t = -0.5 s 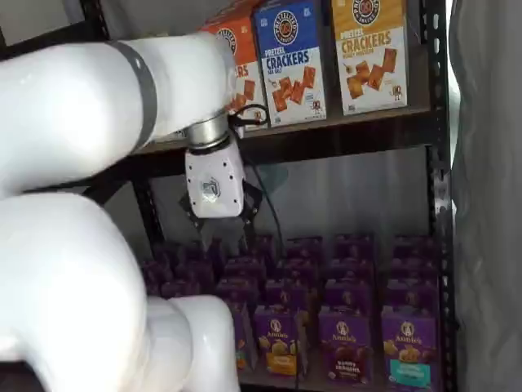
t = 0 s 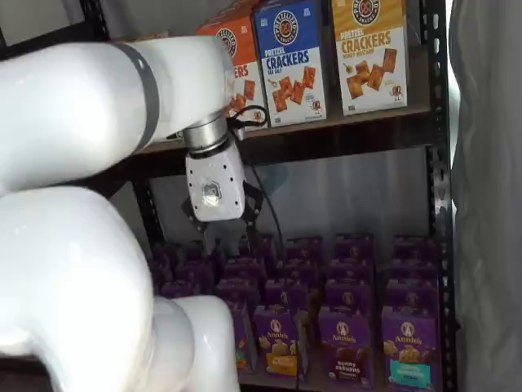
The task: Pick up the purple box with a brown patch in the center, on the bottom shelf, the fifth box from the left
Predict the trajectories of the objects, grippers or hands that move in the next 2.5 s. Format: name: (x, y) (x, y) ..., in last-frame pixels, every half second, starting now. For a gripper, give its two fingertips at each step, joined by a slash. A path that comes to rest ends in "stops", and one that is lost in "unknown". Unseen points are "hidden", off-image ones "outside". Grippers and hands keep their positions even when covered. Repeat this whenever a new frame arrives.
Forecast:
gripper: (213, 246)/(252, 243) (221, 262)/(260, 259) (234, 287)/(272, 284) (248, 309)/(284, 308) (263, 328)/(298, 328) (278, 331)/(311, 330)

